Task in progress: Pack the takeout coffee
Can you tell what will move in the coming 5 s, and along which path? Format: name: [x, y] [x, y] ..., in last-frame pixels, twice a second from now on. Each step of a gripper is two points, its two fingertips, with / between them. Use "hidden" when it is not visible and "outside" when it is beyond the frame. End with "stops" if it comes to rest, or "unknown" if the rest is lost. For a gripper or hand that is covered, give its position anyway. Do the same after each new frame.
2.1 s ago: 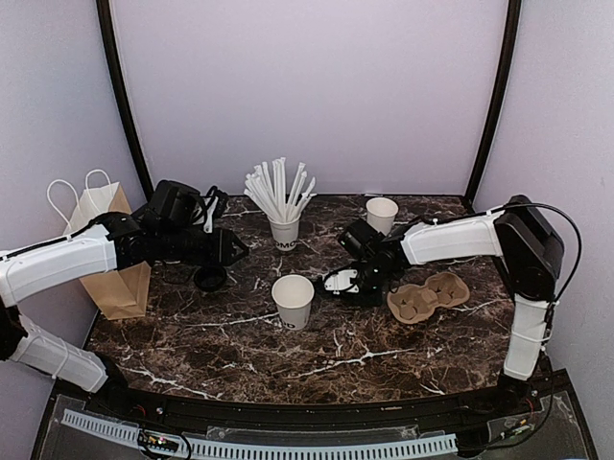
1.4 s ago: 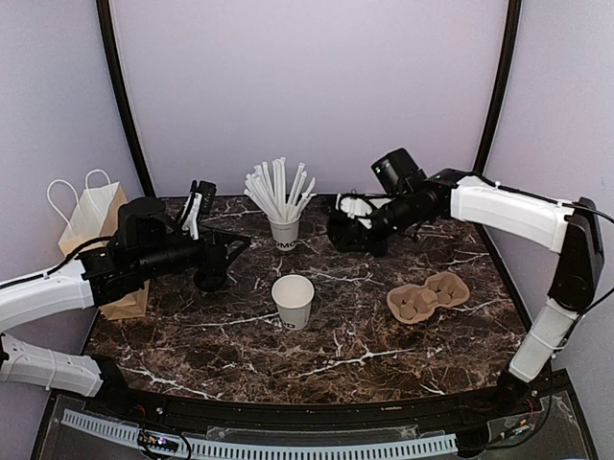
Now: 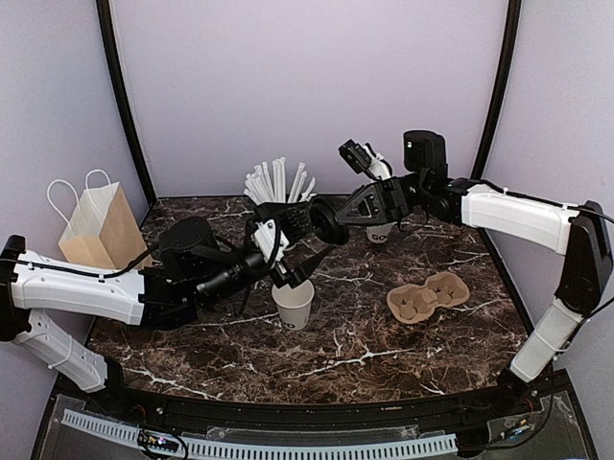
black plastic cup lid: [327, 220] [328, 218] [329, 216] [326, 214] [319, 213] [311, 218] [297, 254] [293, 274] [292, 285] [292, 289] [297, 283]
robot's left gripper: [304, 202]/[332, 243] [310, 200]/[335, 238] [312, 202]/[338, 239] [312, 198]/[340, 234] [311, 198]/[337, 230] [293, 193]/[316, 222] [287, 234]/[304, 262] [285, 264]/[298, 292] [285, 267]/[297, 295] [287, 271]/[298, 298] [291, 264]/[302, 292]
robot's right gripper: [339, 219]/[336, 220] [339, 217]/[336, 218] [339, 217]/[336, 218] [339, 214]/[336, 215] [341, 211]/[335, 213] [362, 202]/[361, 201] [356, 263]/[360, 257] [356, 270]/[359, 262] [355, 276]/[358, 268] [353, 284]/[355, 276] [348, 295]/[349, 287]

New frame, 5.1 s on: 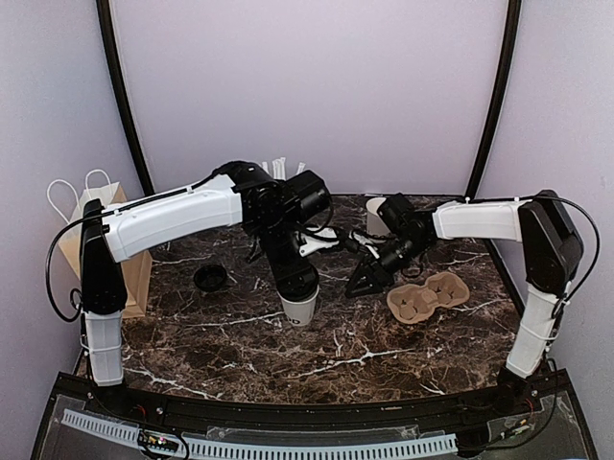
robot's left gripper: [291, 263]/[302, 291] [292, 264]/[303, 292] [294, 266]/[304, 293] [294, 258]/[304, 286] [287, 264]/[297, 291] [293, 266]/[303, 293] [298, 260]/[311, 296] [287, 233]/[303, 272] [240, 223]/[264, 226] [273, 267]/[289, 259] [279, 271]/[295, 264]
robot's right gripper: [347, 295]/[348, 289] [348, 296]/[349, 290] [349, 298]/[350, 291] [349, 298]/[350, 291] [349, 297]/[350, 290] [349, 297]/[350, 290] [349, 299]/[350, 292] [349, 292]/[350, 285] [334, 249]/[336, 247] [327, 269]/[329, 270] [322, 270]/[325, 274]

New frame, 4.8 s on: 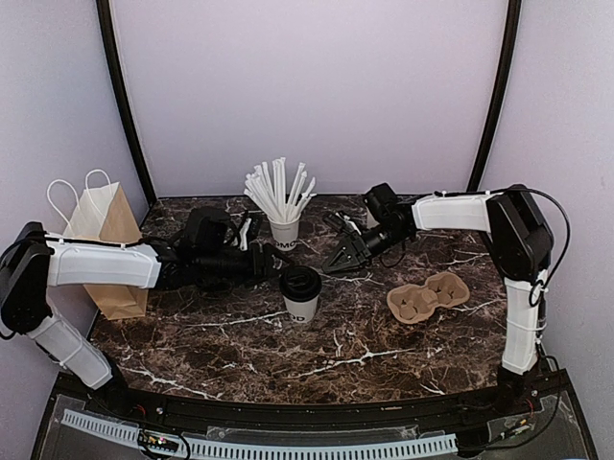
white paper coffee cup: [301, 297] [302, 297] [302, 297] [303, 296] [305, 296] [305, 298] [307, 298] [307, 298] [310, 297] [313, 296] [312, 308]
black plastic cup lid: [301, 284] [302, 284] [302, 284] [303, 283] [302, 286] [304, 285] [307, 285] [307, 285] [310, 284] [313, 282] [305, 296]
robot's left gripper: [278, 273]/[293, 265] [282, 280]/[296, 274] [288, 279]/[296, 276] [289, 279]/[299, 274] [286, 275]/[301, 272] [272, 272]/[286, 267] [277, 287]/[288, 281] [279, 286]/[287, 280] [285, 289]/[291, 284] [289, 292]/[293, 289] [283, 291]/[288, 286]

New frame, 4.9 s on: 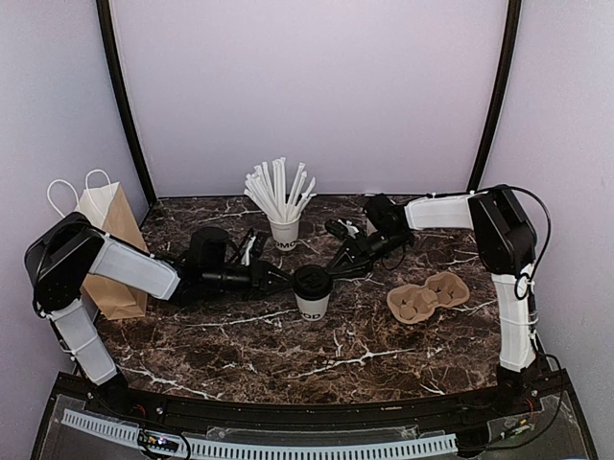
white paper coffee cup: [313, 296] [309, 341] [316, 390] [319, 416] [316, 418] [308, 403] [304, 352] [304, 320] stops
black plastic cup lid: [313, 282] [281, 339] [289, 395] [296, 425] [296, 427] [287, 409] [283, 350] [284, 315] stops
robot's left gripper: [288, 289]/[293, 285] [270, 288]/[279, 281] [244, 294]/[260, 289] [233, 303]/[250, 299] [232, 303]/[250, 301] [227, 289]/[243, 286] [233, 291]/[249, 292] [261, 275]/[277, 300] [274, 294]/[282, 321] [277, 300]/[285, 327] [280, 301]/[288, 324]
robot's right gripper: [329, 271]/[330, 277] [338, 259]/[340, 265] [325, 318]/[324, 300] [342, 406]/[321, 369] [344, 433]/[322, 393] [327, 421]/[313, 386] [317, 351]/[315, 325] [317, 337]/[313, 316] stops

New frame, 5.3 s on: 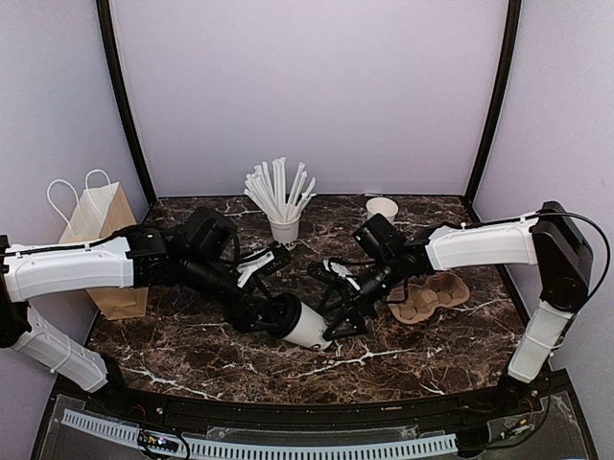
white paper coffee cup: [301, 324] [279, 329] [286, 327] stops
black plastic cup lid: [283, 315] [268, 317] [286, 316] stops
robot's left gripper: [273, 303]/[282, 326] [258, 305]/[270, 327] [265, 296]/[280, 331] [235, 262]/[262, 287] [237, 299]/[251, 293] [251, 302]/[261, 296] [256, 312]/[263, 306] [261, 317]/[268, 312] [266, 315]/[270, 312] [267, 310]/[272, 307] [258, 309]/[266, 306]
robot's right gripper: [326, 337]/[321, 311] [339, 319]/[336, 298] [338, 318]/[335, 298] [330, 303]/[332, 291] [319, 307]/[321, 307] [310, 309]/[312, 312] [306, 310]/[309, 313] [305, 311]/[307, 315] [308, 315]/[309, 317] [308, 309]/[310, 312] [307, 307]/[310, 308]

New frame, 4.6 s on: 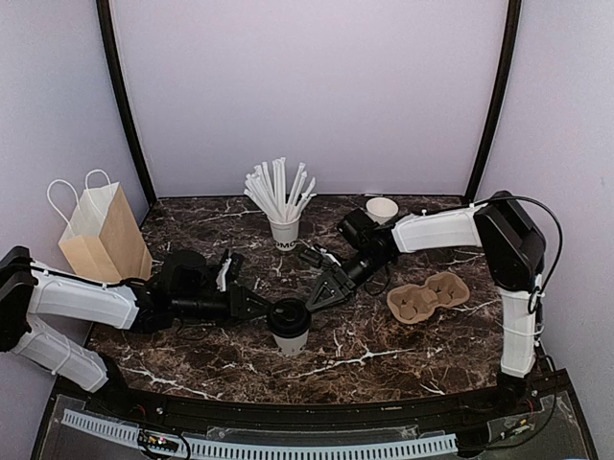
robot's left gripper: [266, 311]/[271, 308] [258, 304]/[267, 301] [253, 304]/[267, 301] [261, 327]/[277, 329] [258, 304]/[275, 305] [267, 295]/[283, 298] [252, 291]/[264, 289] [250, 305]/[261, 301] [259, 306]/[268, 302] [263, 305]/[269, 302] [265, 306]/[267, 306]
robot's right gripper: [308, 309]/[311, 311] [307, 306]/[309, 307] [310, 310]/[314, 306] [301, 305]/[304, 299] [312, 331]/[310, 325] [318, 340]/[316, 332] [318, 311]/[322, 308] [310, 308]/[314, 307] [308, 307]/[312, 307] [308, 312]/[313, 315] [307, 314]/[313, 317]

